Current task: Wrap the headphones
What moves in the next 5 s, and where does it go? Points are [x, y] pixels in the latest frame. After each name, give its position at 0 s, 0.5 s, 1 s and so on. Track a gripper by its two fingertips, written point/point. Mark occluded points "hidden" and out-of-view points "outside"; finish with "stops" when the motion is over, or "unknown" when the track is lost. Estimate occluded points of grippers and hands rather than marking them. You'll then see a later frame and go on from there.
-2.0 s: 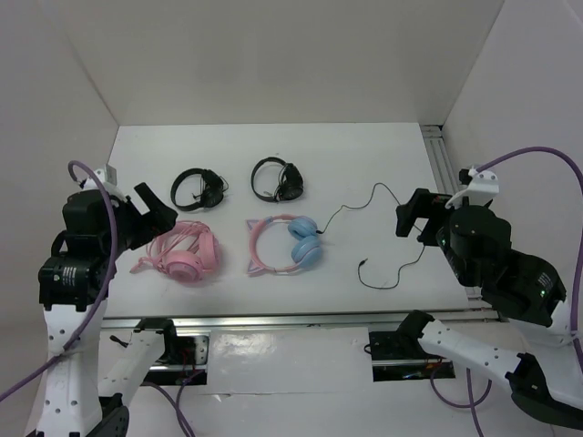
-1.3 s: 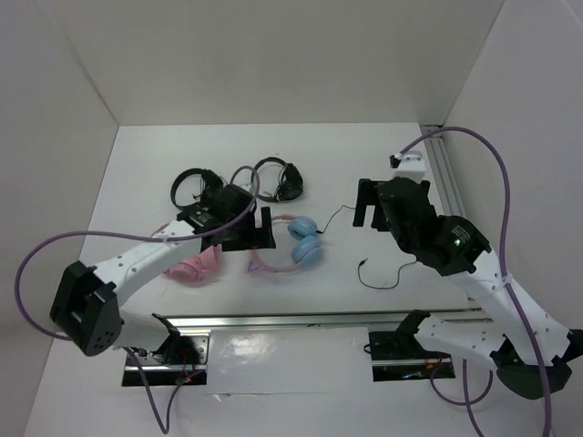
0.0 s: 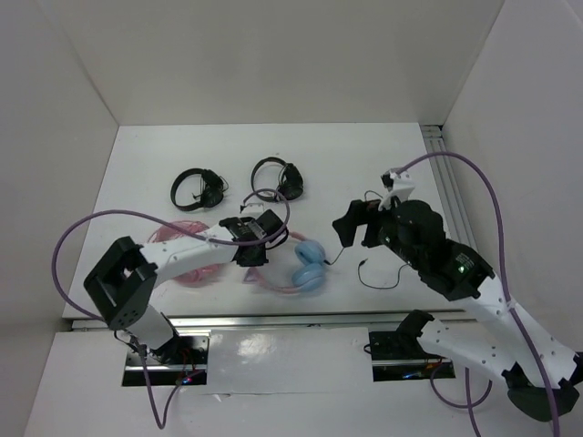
pink and blue cat-ear headphones: [287, 260] [257, 222] [222, 202] [218, 202] [225, 211] [236, 221] [256, 237] [276, 252] [287, 261] [271, 263] [273, 258]
robot's left gripper: [250, 260]/[254, 260] [214, 222]/[219, 221] [169, 200]/[174, 199] [167, 199]/[173, 198] [169, 195]/[175, 194] [196, 213]/[201, 213] [244, 224]/[248, 226] [261, 244]/[264, 247] [255, 235]/[258, 238] [241, 233]/[245, 237] [236, 228]/[240, 231]
robot's right gripper: [335, 222]/[366, 216] [322, 219]/[349, 205] [305, 226]/[330, 209] [292, 221]/[309, 207] [289, 219]/[289, 219] [318, 211]/[318, 211] [302, 211]/[302, 211] [310, 209]/[310, 209] [308, 212]/[308, 212] [291, 222]/[291, 222] [273, 221]/[274, 218]

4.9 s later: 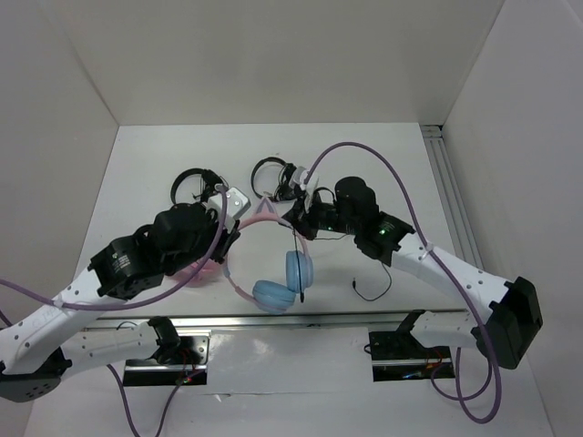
pink and blue cat-ear headphones: [269, 260] [284, 253] [285, 211] [283, 186] [272, 181] [270, 184] [268, 186] [265, 186] [264, 177] [247, 163] [246, 191]
robot's left gripper: [237, 230]/[241, 233] [250, 216]/[254, 219] [246, 189]/[250, 191] [235, 177]/[240, 177] [221, 179]/[226, 178] [218, 182]/[223, 181] [218, 182]/[223, 182] [216, 183]/[221, 182] [213, 179]/[218, 177] [202, 172]/[207, 170] [201, 189]/[206, 187]
robot's right gripper: [279, 221]/[279, 221] [263, 216]/[266, 208] [255, 219]/[258, 213] [259, 229]/[263, 223] [294, 193]/[304, 193] [311, 194]/[327, 190] [284, 221]/[296, 203] [281, 225]/[284, 223] [267, 234]/[267, 234] [254, 274]/[254, 274] [250, 271]/[250, 271]

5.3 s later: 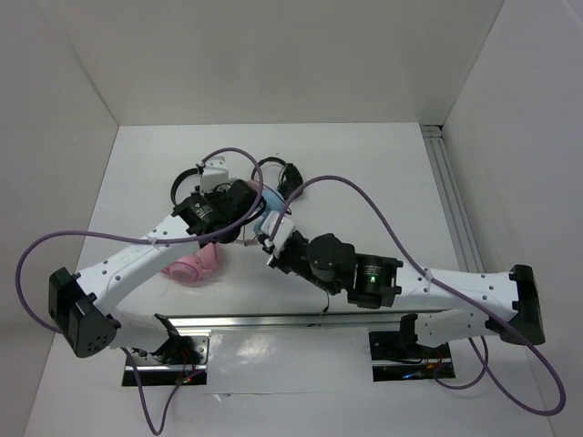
pink and blue cat-ear headphones: [248, 212] [268, 238] [285, 231] [281, 235] [267, 254] [260, 253] [262, 240] [274, 223] [269, 206] [255, 185] [247, 172]
robot's left gripper: [205, 211]/[209, 210] [234, 226]/[238, 228] [245, 212]/[249, 214] [242, 215]/[246, 218] [236, 234]/[240, 237] [222, 226]/[226, 228] [226, 208]/[231, 210] [237, 193]/[242, 195] [220, 184]/[225, 186] [203, 174]/[209, 175] [193, 161]/[199, 160]
robot's right gripper: [258, 237]/[258, 237] [287, 211]/[287, 211] [303, 187]/[303, 187] [297, 189]/[298, 188] [312, 167]/[312, 167] [314, 178]/[314, 178] [301, 195]/[301, 195] [284, 202]/[288, 198] [265, 221]/[267, 218] [261, 232]/[261, 232] [249, 258]/[249, 258]

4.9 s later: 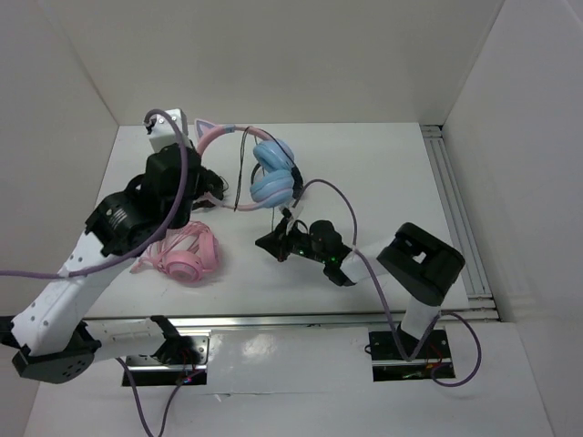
pink and blue cat-ear headphones: [247, 168] [246, 180] [247, 194] [253, 230] [270, 257] [271, 267] [267, 263] [258, 262] [260, 254] [264, 241] [257, 213]
robot's left gripper: [194, 165]/[199, 164] [202, 179]/[207, 177] [203, 192]/[207, 190] [213, 225]/[217, 225] [238, 242]/[242, 244] [238, 241]/[242, 243] [234, 230]/[238, 233] [221, 232]/[225, 235] [221, 221]/[225, 224] [231, 206]/[236, 208] [220, 188]/[225, 189]
robot's right gripper: [255, 242]/[255, 242] [238, 276]/[238, 276] [230, 283]/[230, 283] [251, 269]/[251, 269] [281, 244]/[281, 244] [280, 229]/[280, 229] [289, 221]/[289, 221] [303, 206]/[305, 204] [297, 207]/[299, 205] [299, 210]/[317, 196] [303, 210]/[333, 191]

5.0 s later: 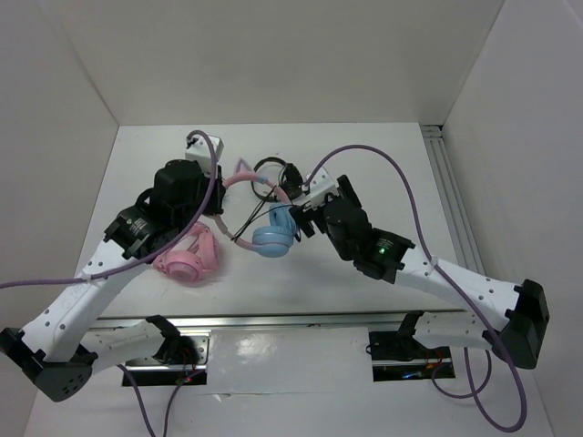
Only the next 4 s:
pink and blue cat-ear headphones: [257, 213] [266, 228] [262, 233] [266, 233] [282, 242] stops
robot's left gripper: [220, 187]/[225, 188] [236, 197]/[240, 198] [230, 204]/[233, 205] [229, 204]/[232, 205] [242, 226]/[246, 225] [248, 236]/[252, 235] [248, 238]/[256, 236] [237, 227]/[264, 218] [192, 190]/[226, 182]
robot's right gripper: [304, 209]/[334, 190] [315, 201]/[346, 186] [313, 199]/[344, 184] [314, 195]/[346, 180] [320, 185]/[355, 171] [319, 187]/[353, 173] [315, 191]/[348, 175] [312, 192]/[346, 178] [364, 176]/[404, 173]

